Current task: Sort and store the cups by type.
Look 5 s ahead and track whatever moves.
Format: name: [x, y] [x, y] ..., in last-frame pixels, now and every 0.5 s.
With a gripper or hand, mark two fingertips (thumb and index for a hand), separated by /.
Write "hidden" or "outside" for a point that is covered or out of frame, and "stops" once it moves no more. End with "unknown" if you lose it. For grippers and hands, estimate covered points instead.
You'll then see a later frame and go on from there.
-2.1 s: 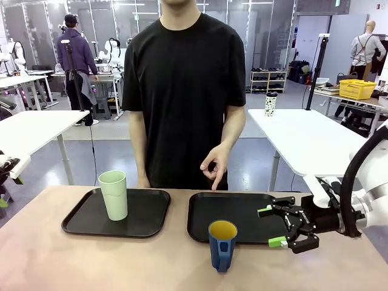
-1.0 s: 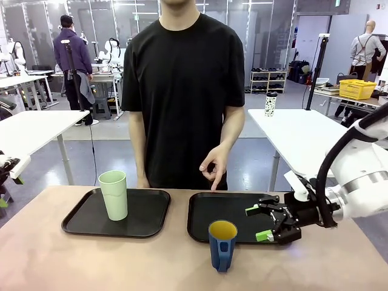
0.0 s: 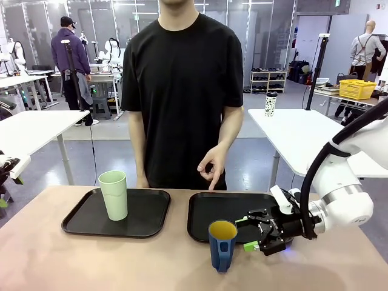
blue mug with yellow interior: [222, 245] [222, 245] [222, 245] [222, 245] [222, 245] [222, 245] [222, 245] [222, 245] [222, 245] [222, 246] [227, 234]
hand on the right: [199, 170]/[210, 190] [199, 170]/[211, 190] [199, 170]/[211, 190] [199, 170]/[210, 190] [198, 170]/[210, 190] [198, 170]/[210, 191] [198, 170]/[210, 192] [199, 170]/[210, 192] [199, 170]/[210, 192] [199, 170]/[210, 191] [213, 184]/[221, 196]
robot's right gripper: [236, 226]/[243, 247] [236, 226]/[243, 247] [233, 229]/[241, 250] [228, 231]/[236, 252] [224, 234]/[233, 256] [221, 236]/[230, 258] [217, 235]/[226, 256] [215, 237]/[223, 258] [213, 241]/[220, 259] [212, 248]/[217, 259] [216, 240]/[222, 256]

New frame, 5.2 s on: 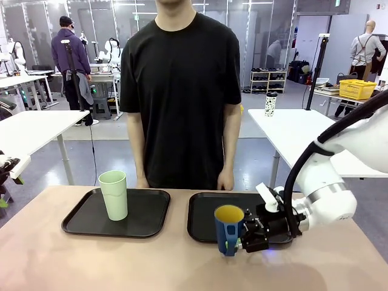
blue mug with yellow interior: [229, 229] [231, 223] [234, 219] [238, 215] [243, 203] [248, 191] [248, 191] [244, 198] [243, 201] stops
robot's right gripper: [219, 230]/[225, 246] [222, 221]/[228, 237] [222, 223]/[228, 238] [231, 212]/[236, 226] [241, 191]/[246, 203] [242, 187]/[246, 198] [240, 191]/[242, 202] [237, 198]/[238, 209] [236, 202]/[237, 212] [238, 201]/[239, 214] [240, 201]/[242, 215]

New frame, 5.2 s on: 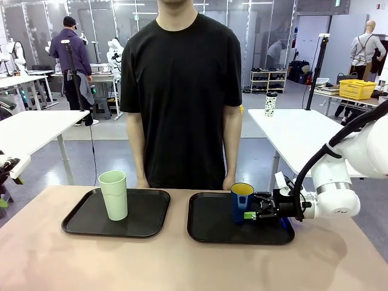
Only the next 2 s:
robot's right gripper: [243, 201]/[244, 215] [257, 202]/[258, 215] [282, 200]/[280, 214] [285, 199]/[282, 213] [286, 200]/[283, 214]

